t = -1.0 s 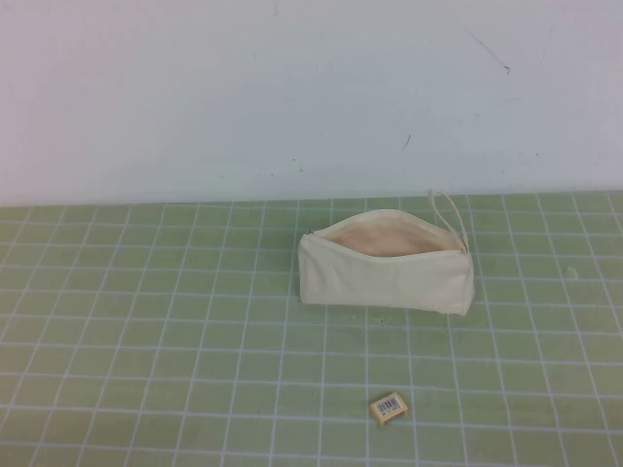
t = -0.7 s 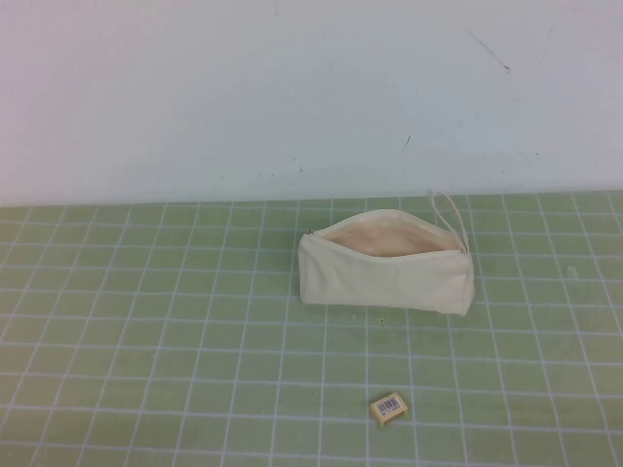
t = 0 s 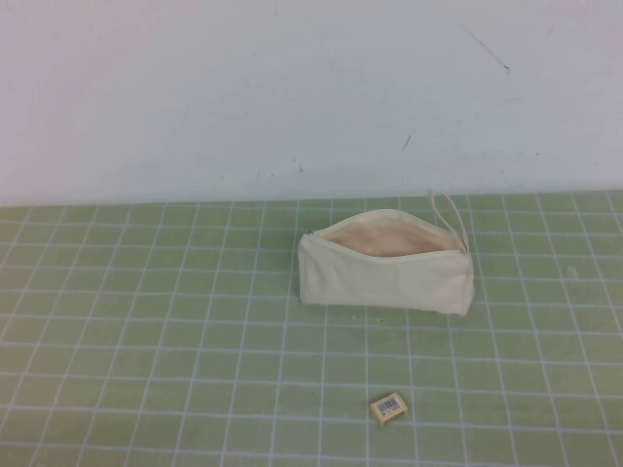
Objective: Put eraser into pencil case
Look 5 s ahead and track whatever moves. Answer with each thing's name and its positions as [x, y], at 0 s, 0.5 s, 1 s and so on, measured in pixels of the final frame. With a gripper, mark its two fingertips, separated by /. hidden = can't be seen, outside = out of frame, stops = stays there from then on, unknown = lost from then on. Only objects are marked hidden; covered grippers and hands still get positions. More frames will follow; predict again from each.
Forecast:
robot's right gripper: outside outside outside outside outside [499, 371]/[499, 371] [414, 418]/[428, 409] [366, 419]/[411, 397] [368, 411]/[394, 399] [380, 347]/[408, 334] [402, 223]/[430, 215]

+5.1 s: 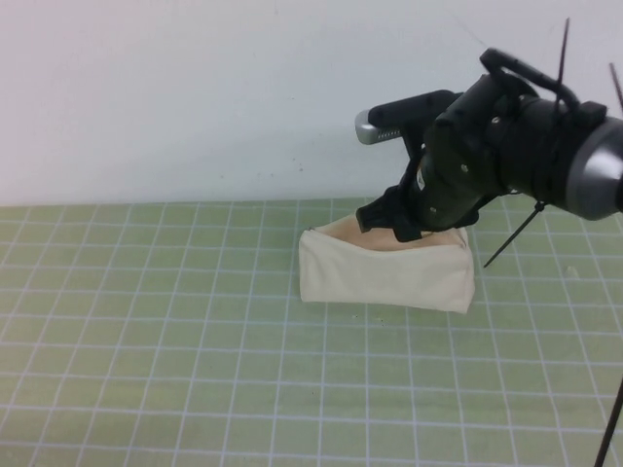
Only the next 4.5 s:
robot's right gripper: [402, 227]/[430, 220] [378, 225]/[414, 218] [429, 178]/[430, 177] outside outside outside outside outside stops

